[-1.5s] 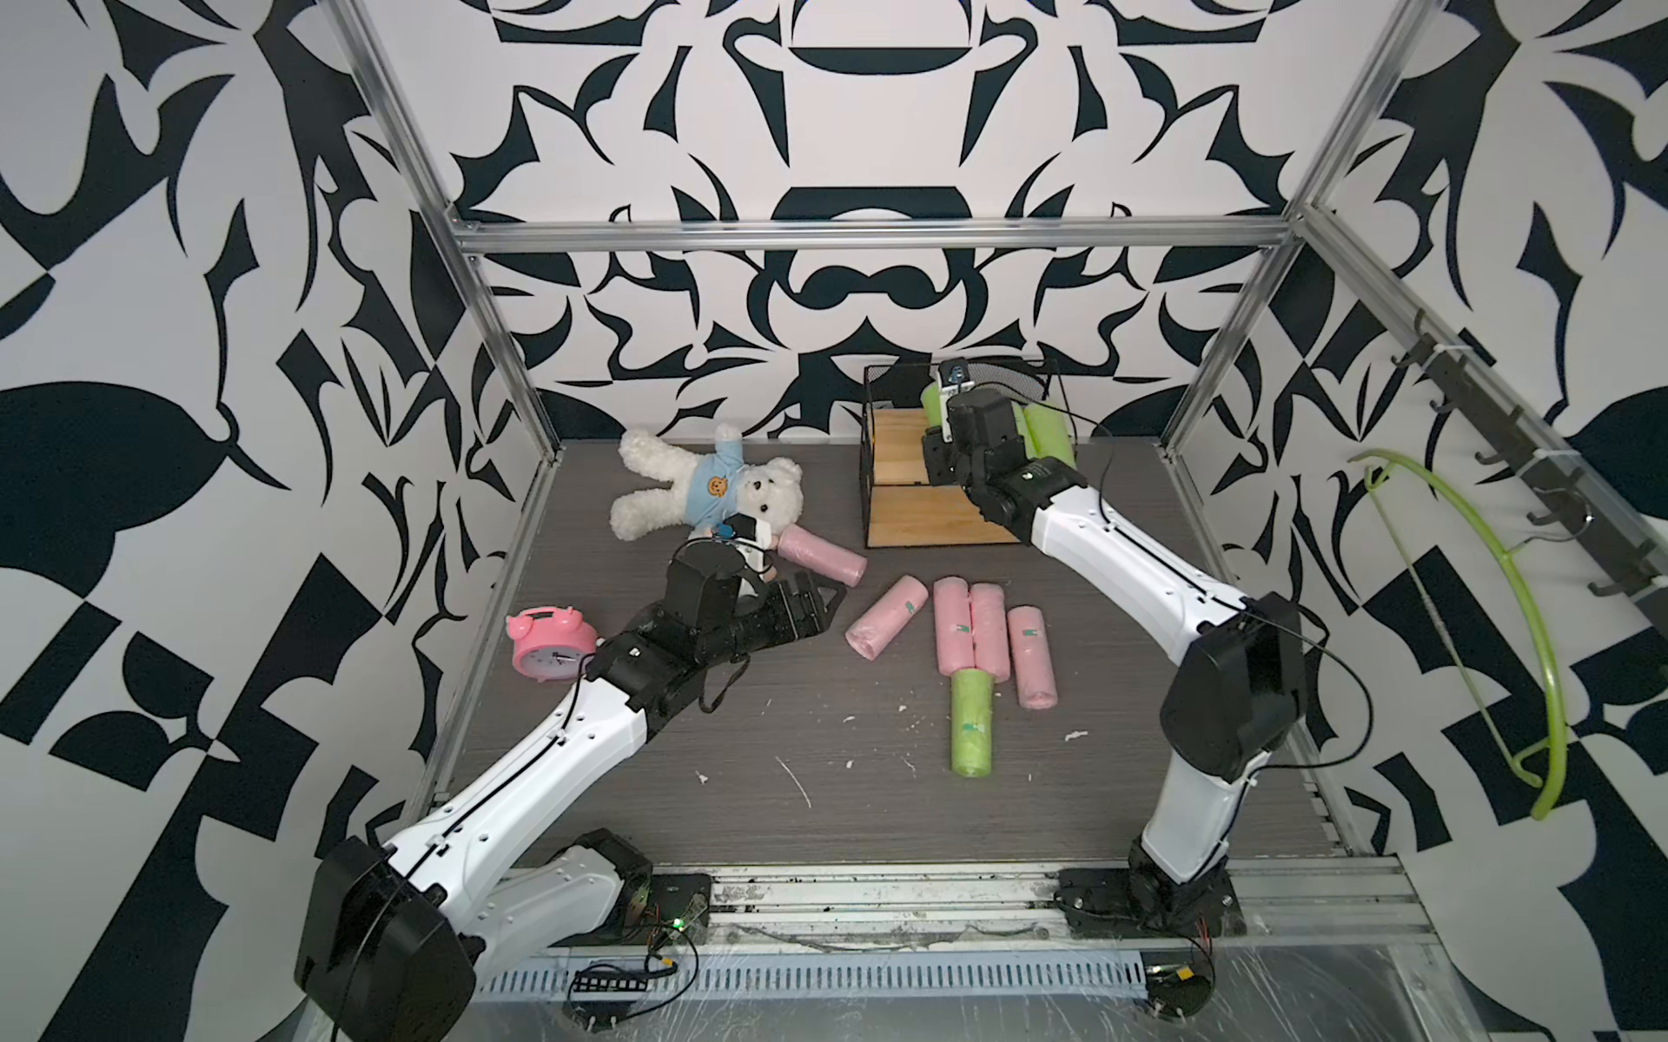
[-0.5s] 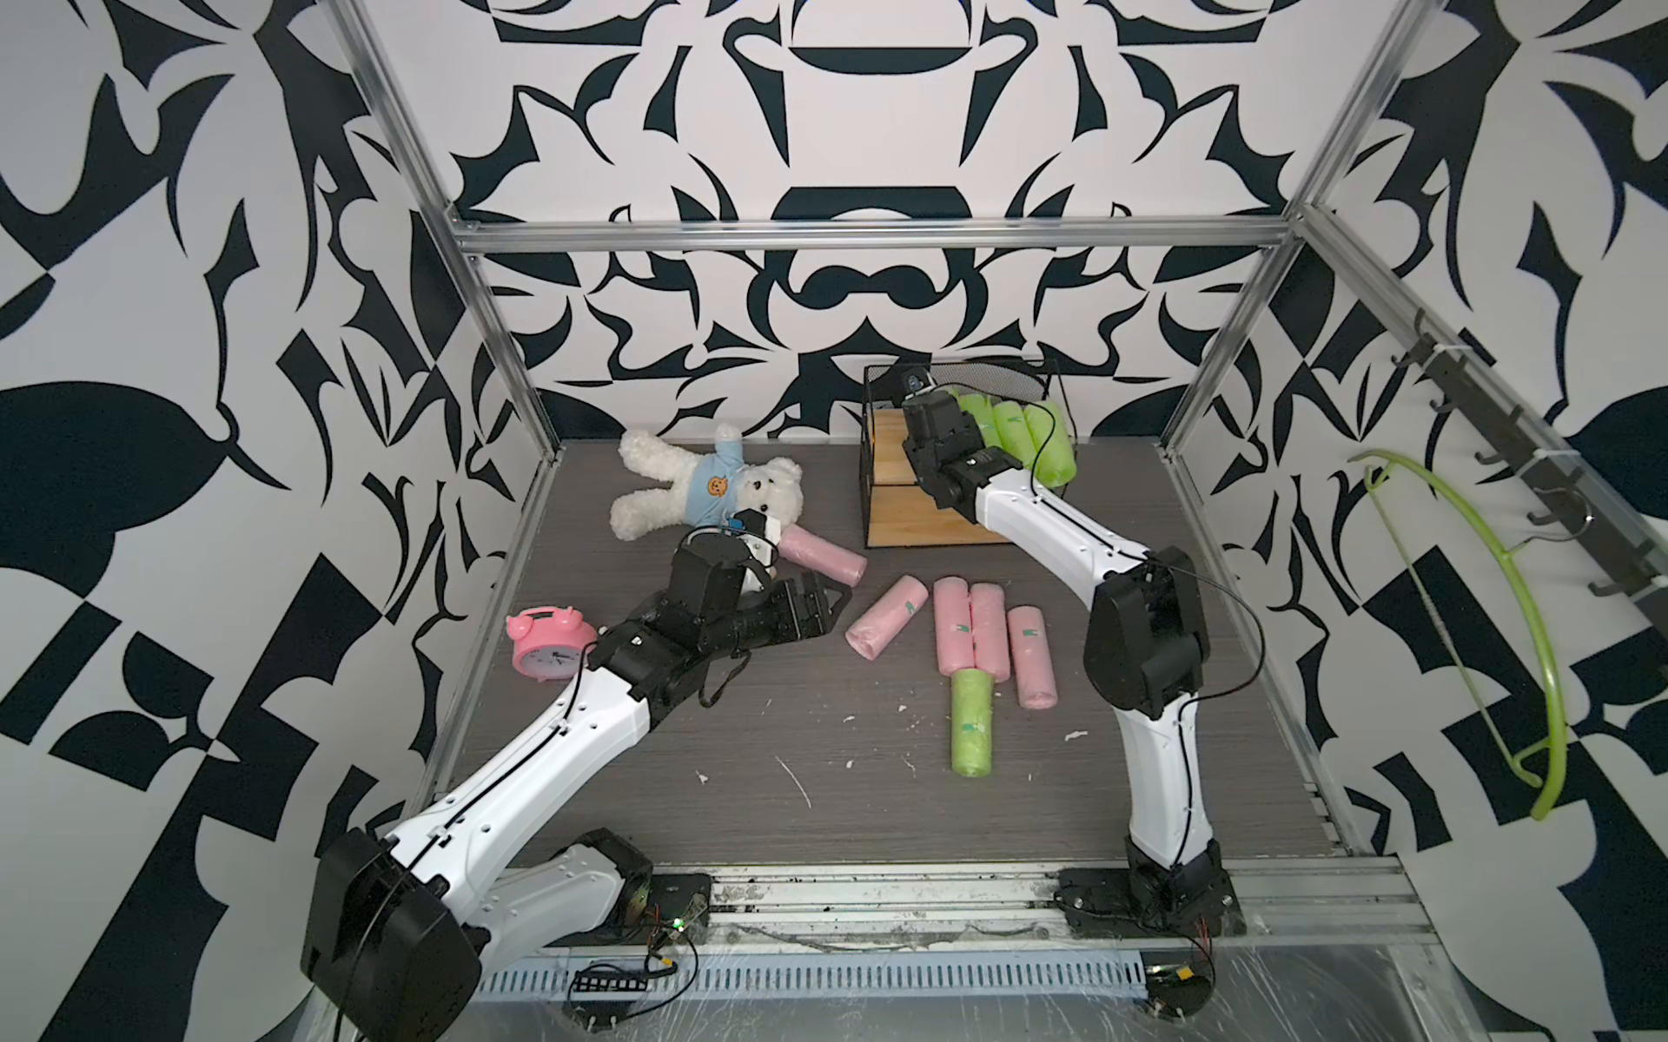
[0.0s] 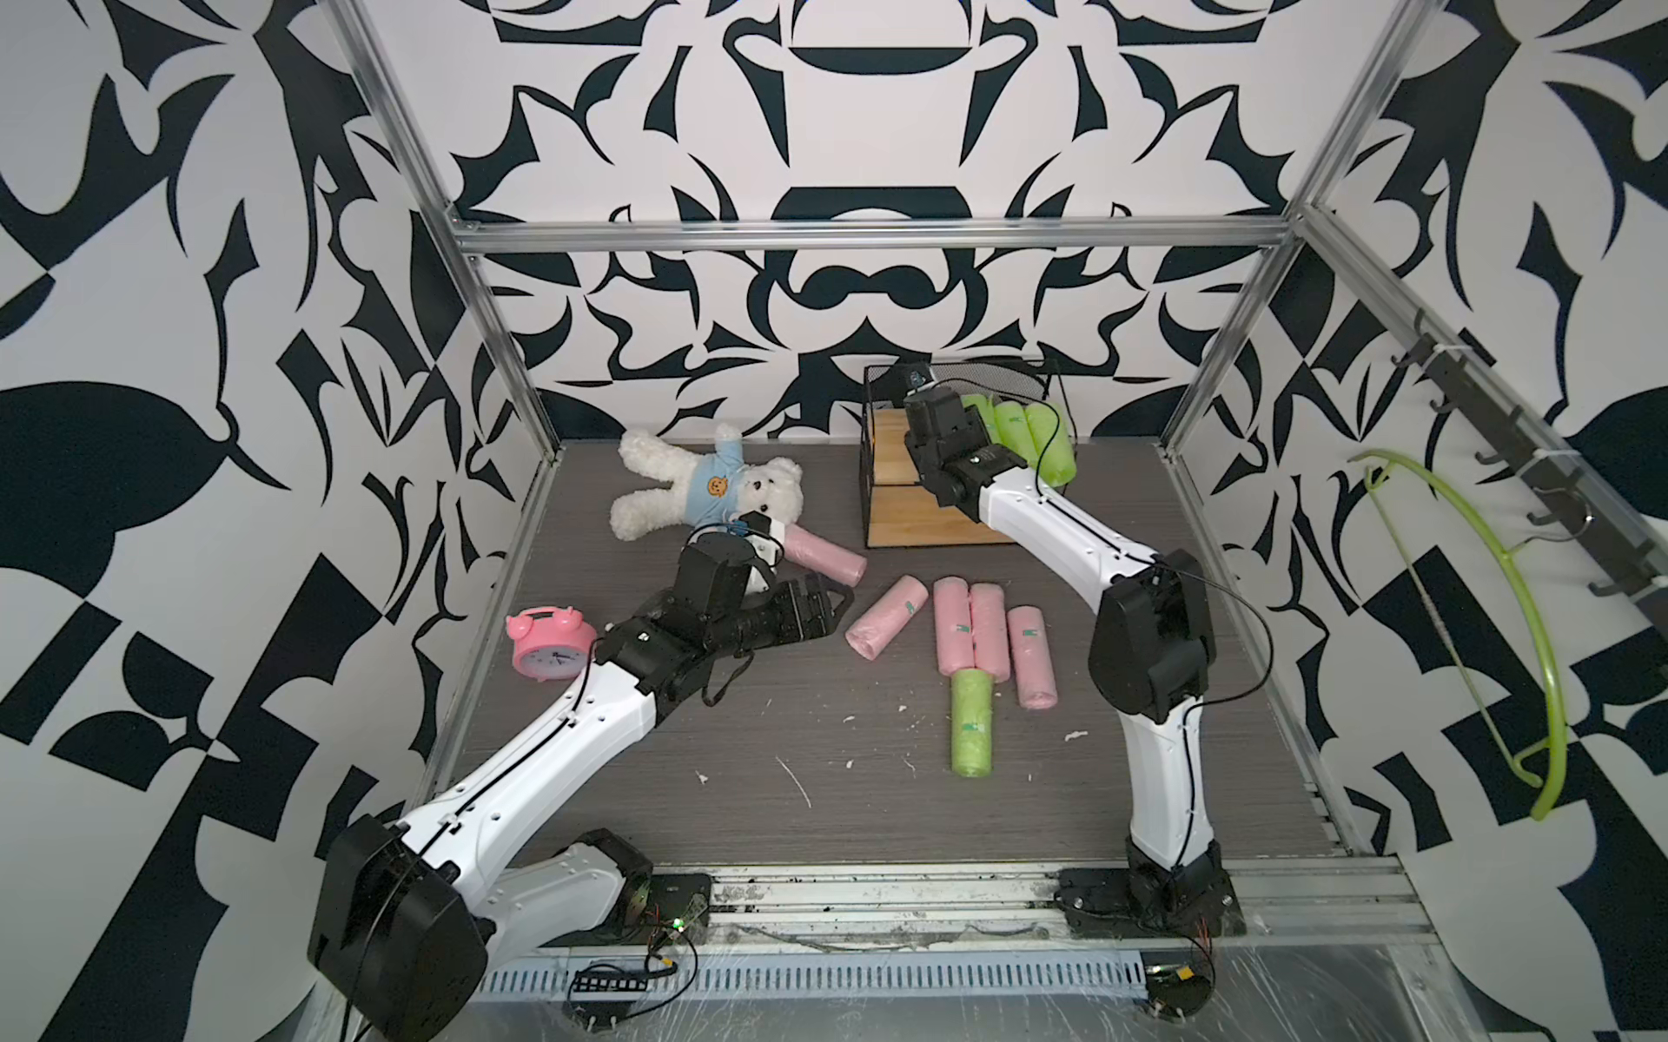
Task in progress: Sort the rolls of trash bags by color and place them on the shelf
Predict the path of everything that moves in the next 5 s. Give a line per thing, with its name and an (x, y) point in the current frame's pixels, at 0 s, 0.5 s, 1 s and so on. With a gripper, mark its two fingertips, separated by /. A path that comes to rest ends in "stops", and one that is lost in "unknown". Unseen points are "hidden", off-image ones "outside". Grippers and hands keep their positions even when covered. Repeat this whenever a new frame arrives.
green trash bag roll: (972, 722) (972, 722) (972, 722) (972, 722) (971, 722) (945, 705) (872, 624) (836, 576) (840, 571) (844, 566) (903, 499)
left gripper: (844, 620)/(839, 584) (896, 656)/(894, 619) (947, 693)/(949, 654) (988, 721)/(986, 688) (989, 716)/(955, 709) (960, 693)/(926, 689) (865, 618)/(863, 593) (808, 578)/(825, 539) (800, 578)/(814, 538) (791, 578)/(802, 537) (787, 578)/(797, 537)
right gripper: (917, 443)/(962, 435) (960, 483)/(992, 491) (1003, 523)/(1021, 547) (1037, 555)/(1045, 591) (1036, 555)/(1045, 592) (1028, 556)/(1039, 596) (949, 570)/(971, 611) (886, 582)/(917, 612) (865, 587)/(898, 598) (843, 593)/(879, 584) (894, 530)/(933, 518)

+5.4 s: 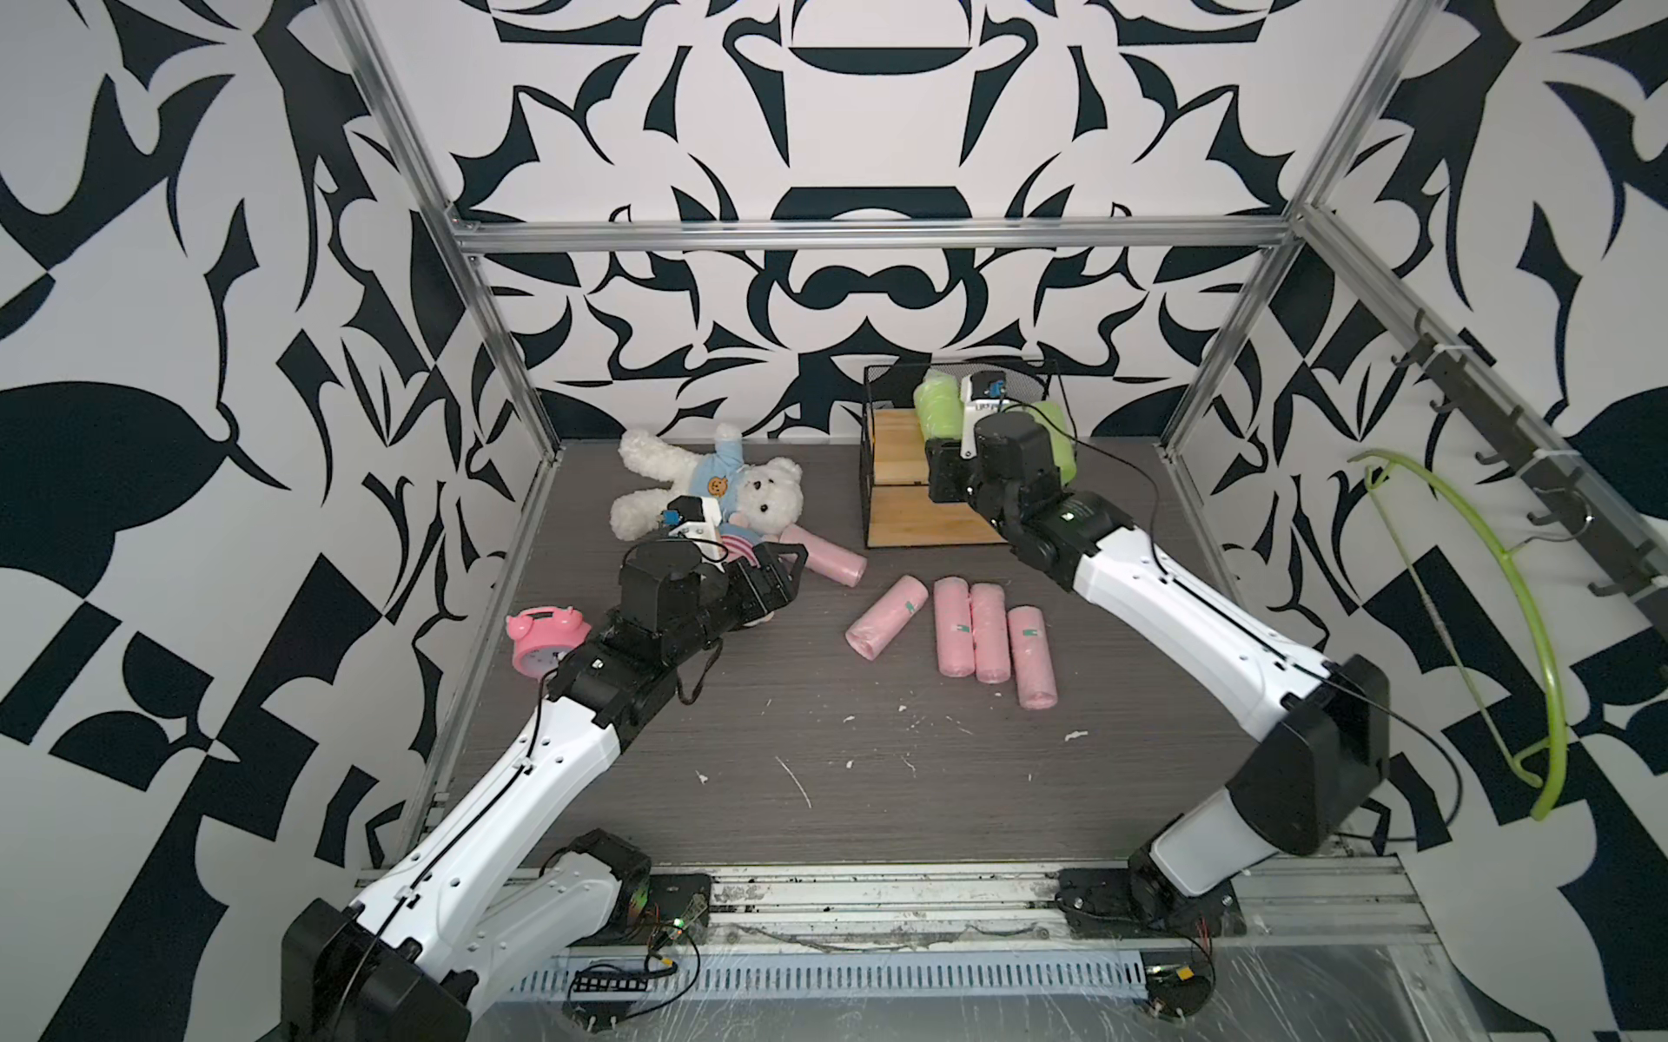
green trash bag roll: (941, 422) (904, 425) stops
pink trash bag roll: (1032, 656) (1032, 656) (1032, 656) (1032, 656) (1032, 656) (1032, 656) (1032, 656) (1032, 656) (1031, 651) (1030, 643) (998, 654)
pink trash bag roll: (990, 633) (990, 633) (990, 633) (990, 633) (990, 633) (990, 633) (990, 633) (990, 633) (990, 633) (990, 633) (953, 645)
pink trash bag roll: (954, 625) (954, 625) (954, 625) (954, 625) (954, 625) (954, 625) (954, 625) (954, 625) (954, 625) (954, 625) (919, 624)
left gripper: (795, 589)/(803, 547) (800, 597)/(808, 557) (800, 597)/(808, 557) (800, 597)/(808, 557) (819, 618)/(827, 579) (851, 654)/(859, 615) (892, 653)/(905, 615) (904, 648)/(920, 610) (904, 656)/(918, 617) (902, 663)/(915, 624) (884, 673)/(897, 633)
right gripper: (928, 451)/(962, 443) (889, 448)/(923, 443) (885, 447)/(925, 440) (882, 446)/(927, 438) (903, 468)/(937, 475) (939, 506)/(953, 537) (993, 571)/(1000, 609) (1020, 611)/(1024, 650) (1021, 625)/(1024, 664) (1015, 630)/(1020, 669) (981, 642)/(1002, 666)

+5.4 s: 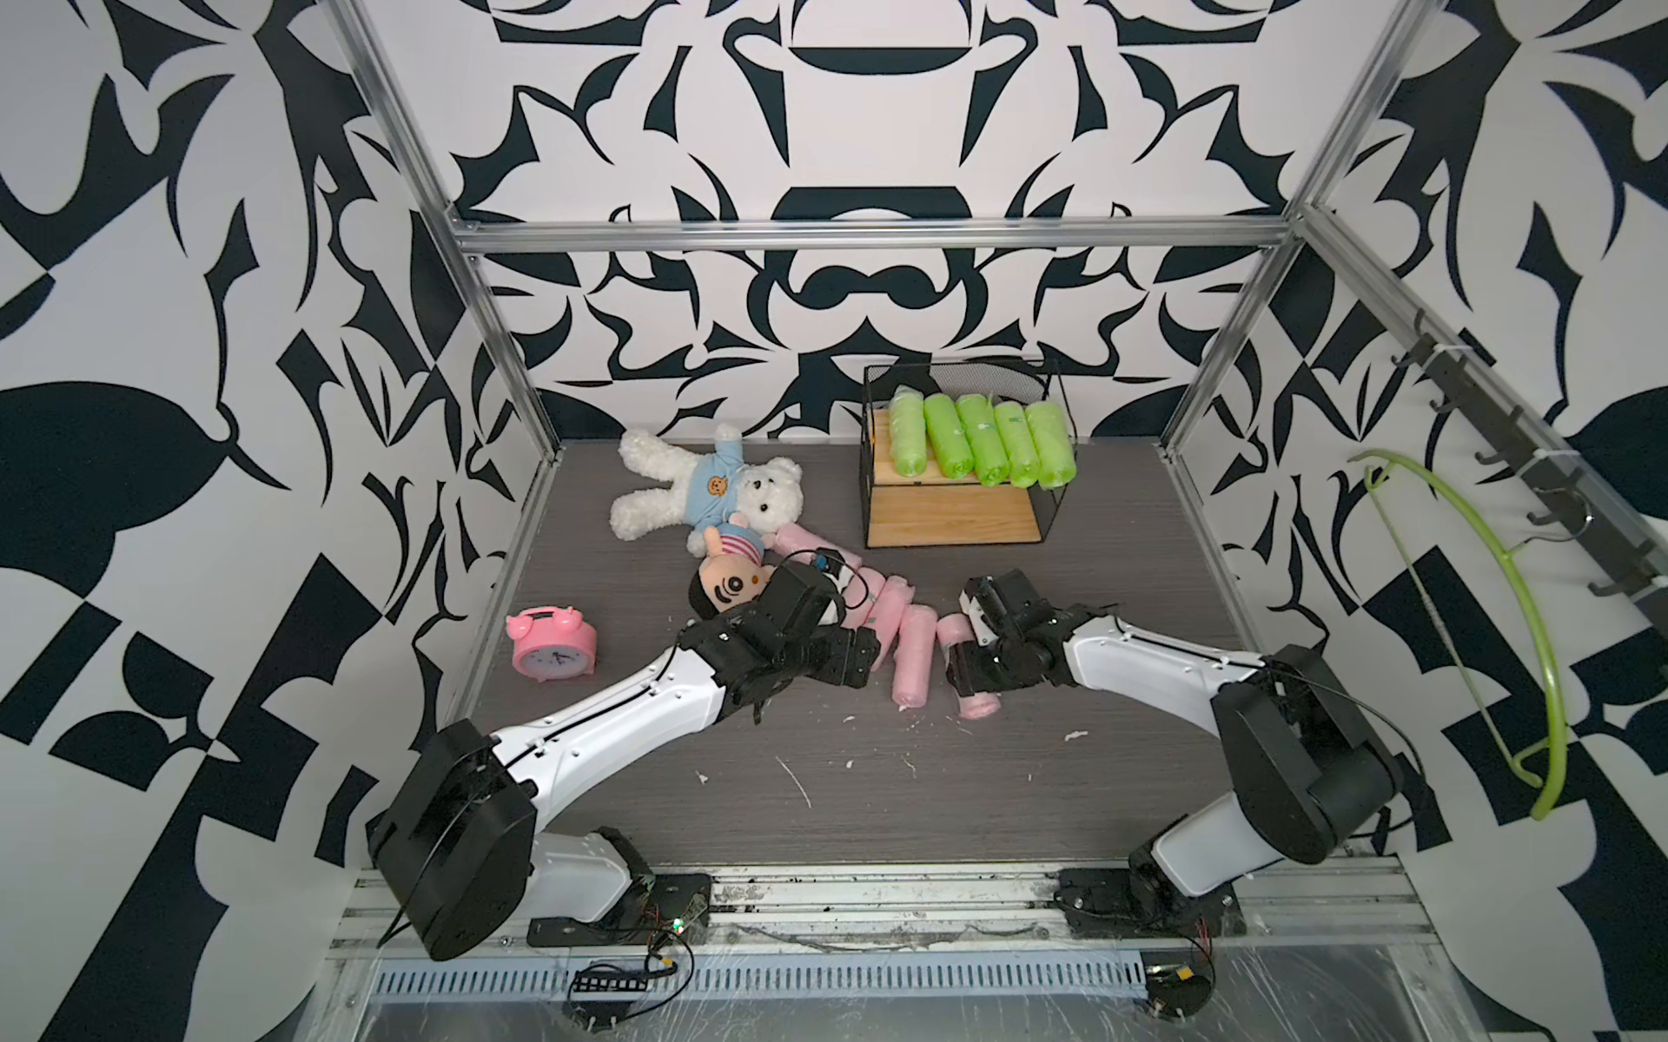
pink trash bag roll: (967, 667) (939, 663) (911, 659) (893, 649) (893, 631) (892, 613) (962, 582) (992, 553) (993, 521) (1009, 513) (1019, 511)
left gripper: (865, 683)/(878, 641) (863, 666)/(881, 628) (861, 650)/(884, 615) (858, 637)/(884, 602) (853, 628)/(878, 590) (848, 619)/(872, 578) (822, 617)/(845, 580) (822, 622)/(843, 587) stops
right gripper: (949, 654)/(985, 662) (923, 658)/(959, 656) (896, 662)/(933, 650) (884, 661)/(920, 642) (891, 652)/(926, 633) (898, 643)/(932, 624) (962, 603)/(996, 591) (986, 571)/(1017, 559) (983, 539)/(1014, 531) (993, 534)/(1024, 529) (1006, 534)/(1037, 529)

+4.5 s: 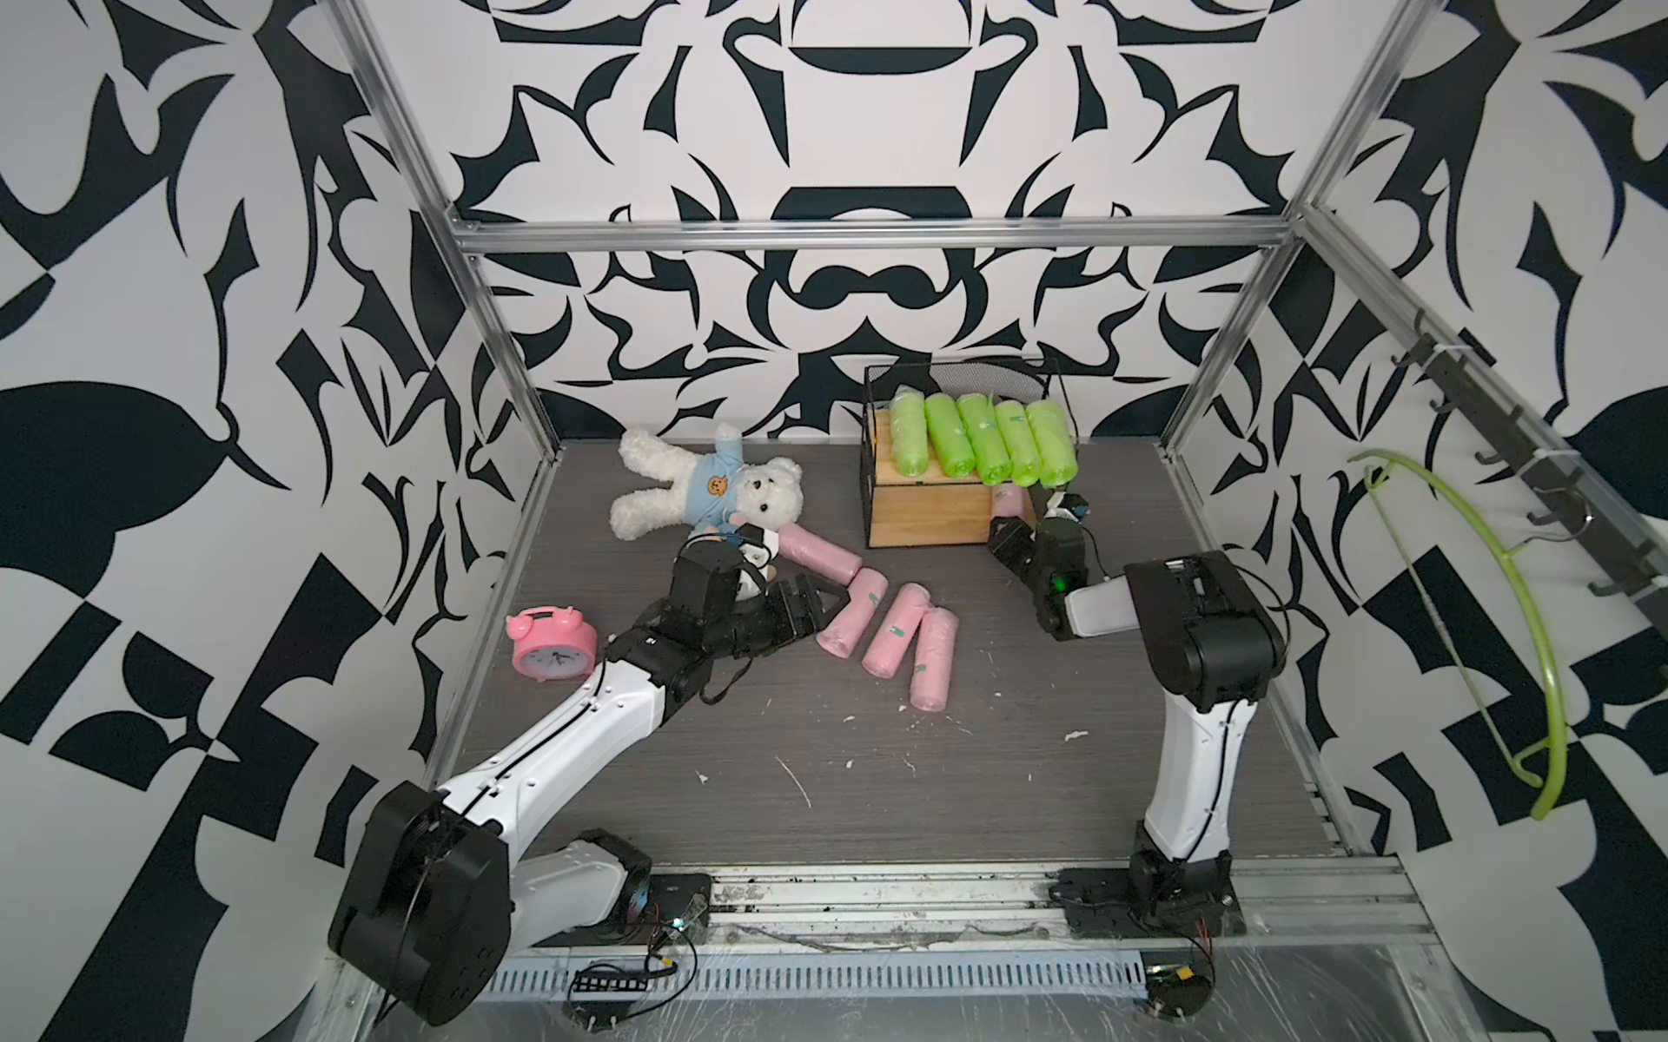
pink trash bag roll: (933, 659) (933, 659) (933, 659) (933, 659) (933, 659) (933, 659) (933, 659) (933, 659) (933, 659) (931, 657) (910, 588)
left gripper: (826, 625)/(847, 591) (826, 625)/(850, 594) (830, 630)/(852, 596) (833, 632)/(854, 599) (834, 633)/(855, 599) (834, 636)/(858, 602) (886, 669)/(907, 636) (943, 675)/(956, 636) (962, 656)/(925, 641) (953, 650)/(916, 639) (905, 586)/(915, 555)
right gripper: (993, 534)/(1024, 529) (1006, 534)/(1037, 529) (1015, 547)/(1042, 533) (1006, 556)/(1032, 540) (1008, 543)/(1036, 527) (1014, 534)/(1040, 518) (1027, 542)/(1053, 529) (1037, 586)/(1050, 617) (1045, 604)/(1058, 643) (1036, 620)/(1052, 661) (958, 627)/(986, 675)

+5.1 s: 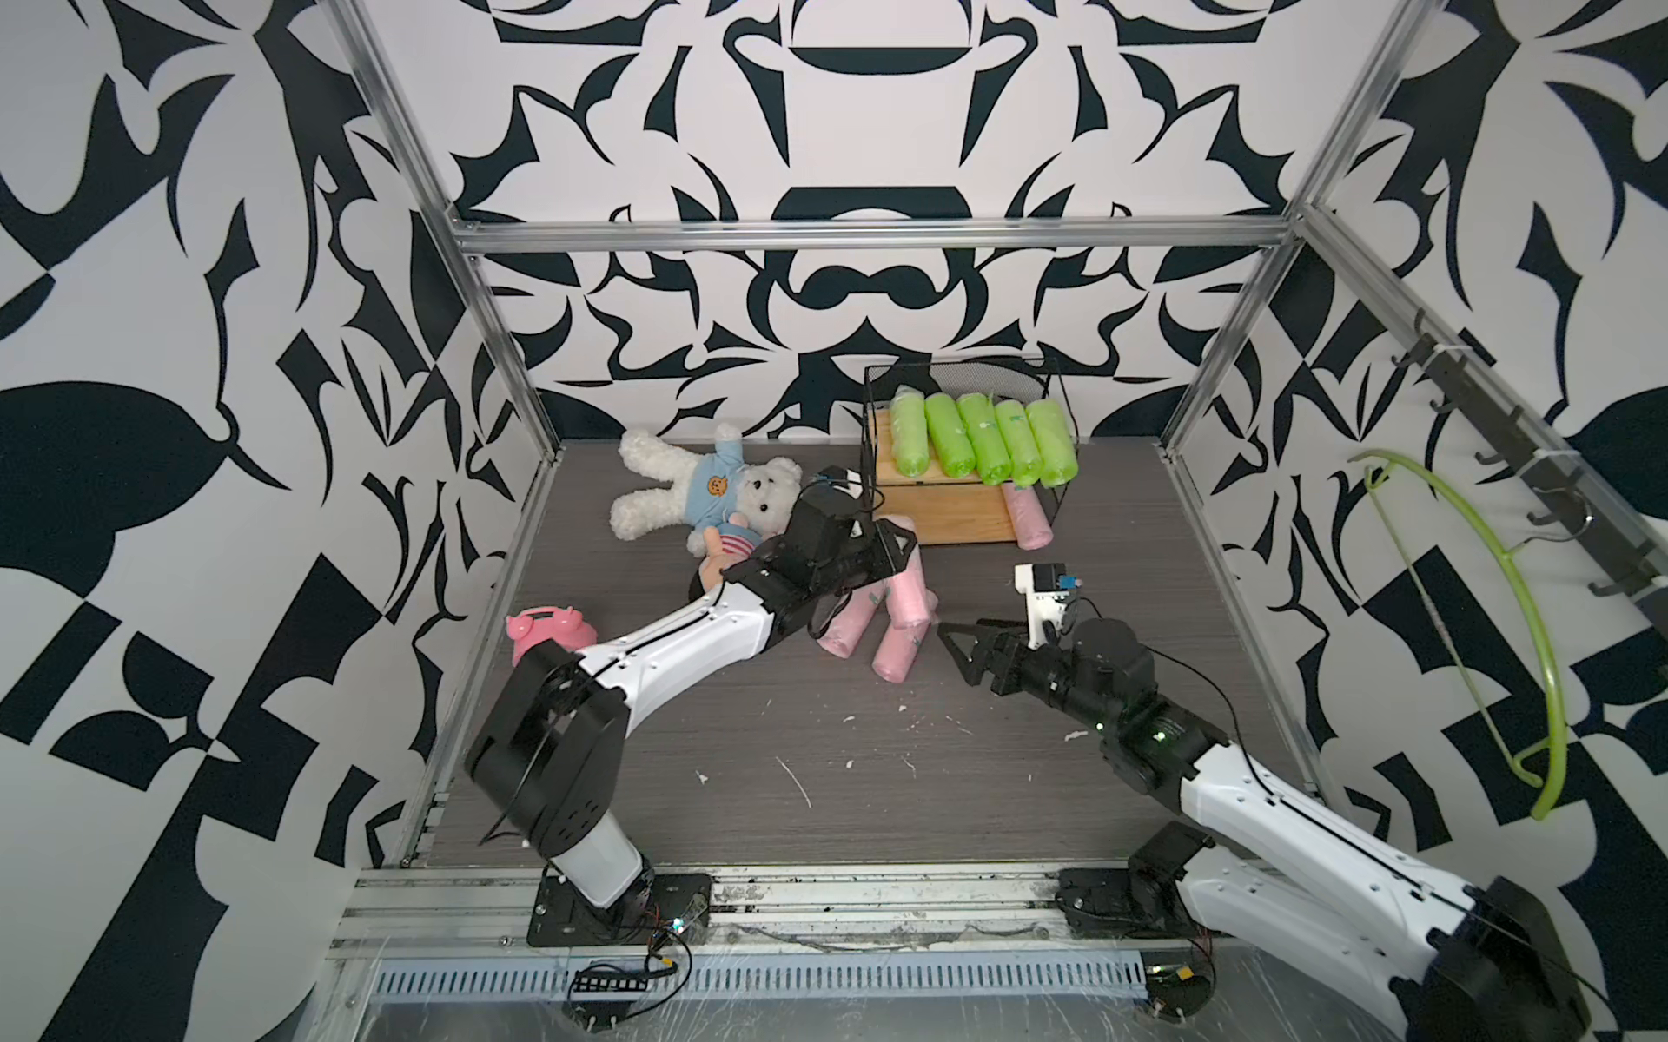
pink trash bag roll: (904, 570) (897, 573) (884, 570) (910, 570) (971, 552) (983, 542) (987, 532) (991, 522) stops
left gripper: (894, 570)/(915, 534) (873, 576)/(897, 537) (858, 570)/(881, 529) (837, 578)/(855, 542) (826, 599)/(842, 560) (827, 605)/(842, 568) (828, 607)/(844, 570) stops
right gripper: (938, 628)/(970, 677) (876, 612)/(910, 667) (873, 597)/(907, 649) (902, 597)/(936, 589) (963, 572)/(995, 564) (973, 558)/(1004, 551) (975, 549)/(1007, 542) (978, 540)/(1009, 534) (981, 533)/(1011, 528) (987, 535)/(1014, 525) (993, 547)/(1019, 532)

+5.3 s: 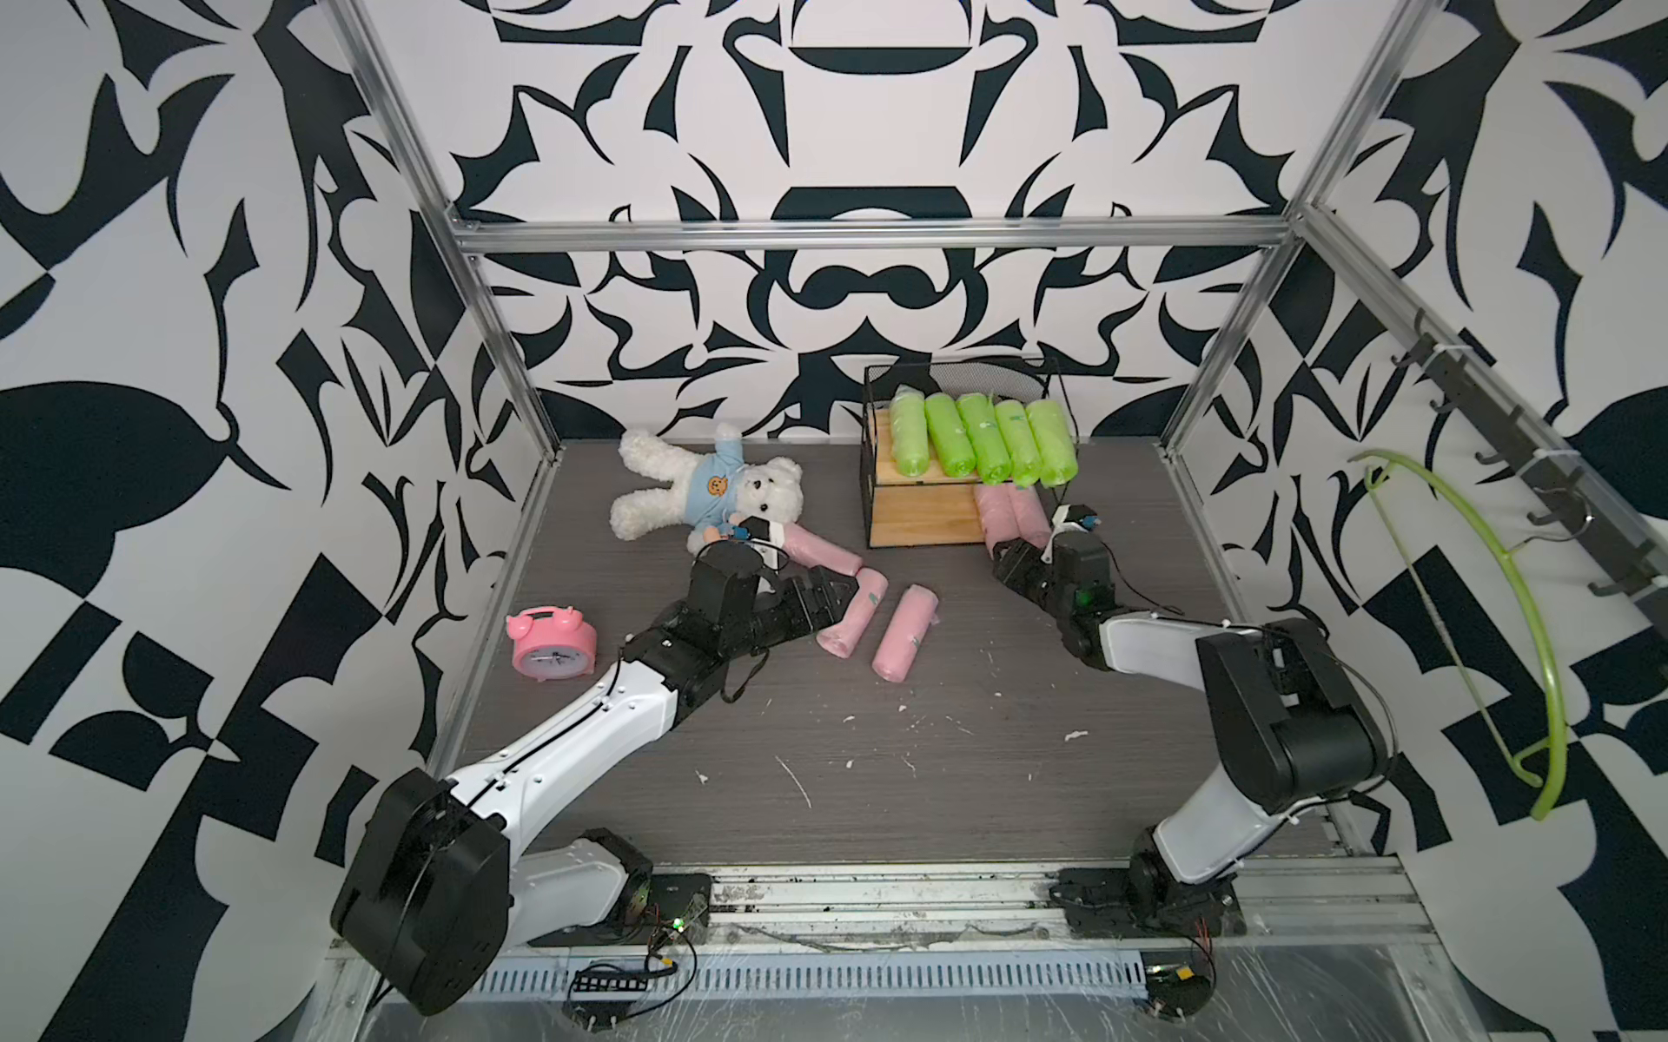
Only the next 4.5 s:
pink trash bag roll: (904, 633) (904, 633) (904, 633) (904, 633) (904, 633) (904, 633) (896, 621) (887, 596) (871, 589) (865, 584)
left gripper: (839, 620)/(858, 584) (841, 624)/(859, 589) (842, 628)/(860, 594) (907, 648)/(919, 611) (937, 649)/(942, 615) (932, 641)/(908, 617) (919, 618)/(886, 604) (887, 593)/(888, 564) (852, 589)/(873, 547) (844, 578)/(865, 537)
right gripper: (993, 557)/(1019, 542) (986, 546)/(1012, 531) (980, 534)/(1006, 521) (997, 549)/(1013, 567) (1007, 574)/(1018, 610) (1015, 602)/(1025, 638) (979, 620)/(998, 663) (909, 627)/(939, 678) (863, 623)/(894, 680) (858, 615)/(889, 670)

